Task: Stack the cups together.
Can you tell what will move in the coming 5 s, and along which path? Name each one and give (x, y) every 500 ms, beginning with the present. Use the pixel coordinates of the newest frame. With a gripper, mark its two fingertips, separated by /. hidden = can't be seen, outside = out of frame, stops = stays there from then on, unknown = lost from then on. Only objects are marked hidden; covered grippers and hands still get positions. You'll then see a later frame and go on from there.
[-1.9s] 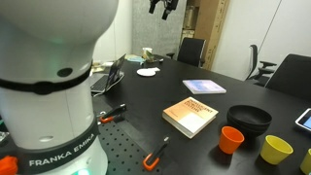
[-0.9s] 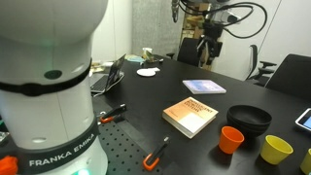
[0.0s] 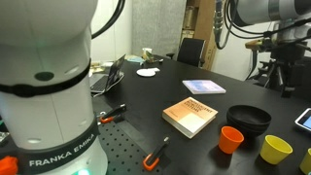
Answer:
yellow cup: (276, 150) (276, 150) (276, 150) (276, 150) (276, 150) (276, 150) (277, 149) (285, 141) (286, 118) (275, 107) (259, 109)
gripper: (287, 97)/(273, 88) (300, 130)/(288, 117) (290, 142)/(286, 128) (281, 149)/(280, 135) (274, 158)/(273, 143) (276, 161)/(275, 152) (278, 154)/(278, 153) (283, 148)/(283, 147) (296, 123)/(296, 122) (281, 104)/(281, 103) (264, 114)/(263, 113)

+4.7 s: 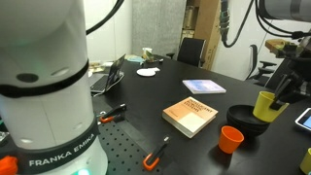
yellow cup: (269, 106) (250, 111) (240, 110) (236, 120) (237, 124) (237, 129) (235, 132) (233, 135) stops
gripper: (275, 109)/(274, 108) (254, 115)/(254, 114) (244, 115)/(244, 114) (241, 126)/(240, 125) (242, 130)/(241, 129) (243, 135)/(242, 134) (246, 139)/(242, 130) (260, 140)/(250, 121) (253, 142)/(243, 123) (257, 121)/(250, 107) (302, 134)/(299, 119)

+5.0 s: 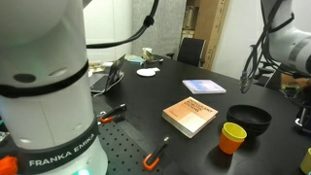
yellow cup: (309, 162) (309, 162) (309, 162) (309, 162) (309, 162) (309, 162) (307, 159) hidden hidden (309, 137) (287, 129)
gripper: (302, 134)/(299, 119) (308, 154)/outside outside outside outside outside outside (309, 172)/outside outside outside (298, 139)/(297, 137)

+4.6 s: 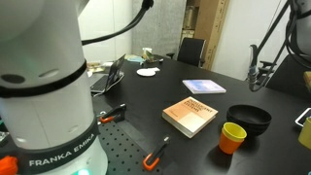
yellow cup: (309, 134) (281, 127) (264, 123) (248, 118) (236, 116) (236, 120) (235, 127) (234, 132) stops
gripper: outside (288, 138)/(288, 136) (257, 132)/(257, 130) (241, 126)/(241, 124) (239, 125)/(239, 124) (241, 129)/(241, 128) (243, 133)/(240, 127) (255, 136)/(249, 119) (288, 155)/(287, 135) outside outside

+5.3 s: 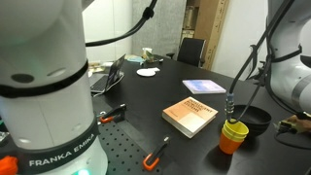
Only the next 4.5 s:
blue cup: hidden hidden hidden (306, 163) (302, 137) (276, 125) (248, 119) (240, 118) (239, 122) (237, 126)
gripper: outside outside outside (309, 170)/(309, 169) outside (285, 134)/(284, 132) (254, 126)/(254, 125) (246, 124)/(245, 123) (244, 125)/(241, 121) (249, 127)/(241, 113)

